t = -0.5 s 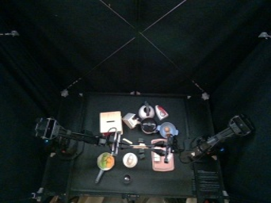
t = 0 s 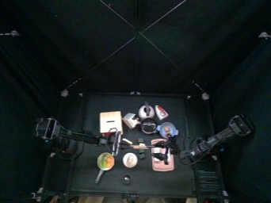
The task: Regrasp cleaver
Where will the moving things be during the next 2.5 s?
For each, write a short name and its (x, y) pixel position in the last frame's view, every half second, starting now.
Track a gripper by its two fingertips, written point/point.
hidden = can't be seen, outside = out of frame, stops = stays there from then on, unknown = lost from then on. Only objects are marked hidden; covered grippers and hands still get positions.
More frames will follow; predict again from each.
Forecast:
robot's left gripper: (132, 145)/(131, 147) (132, 145)/(131, 147) (134, 144)/(134, 146) (139, 144)/(139, 146) (142, 145)/(142, 147) (144, 144)/(144, 146)
robot's right gripper: (152, 155)/(154, 146) (160, 144)/(166, 139) (164, 142)/(169, 135) (160, 149)/(162, 140) (160, 151)/(161, 143) (162, 149)/(163, 146)

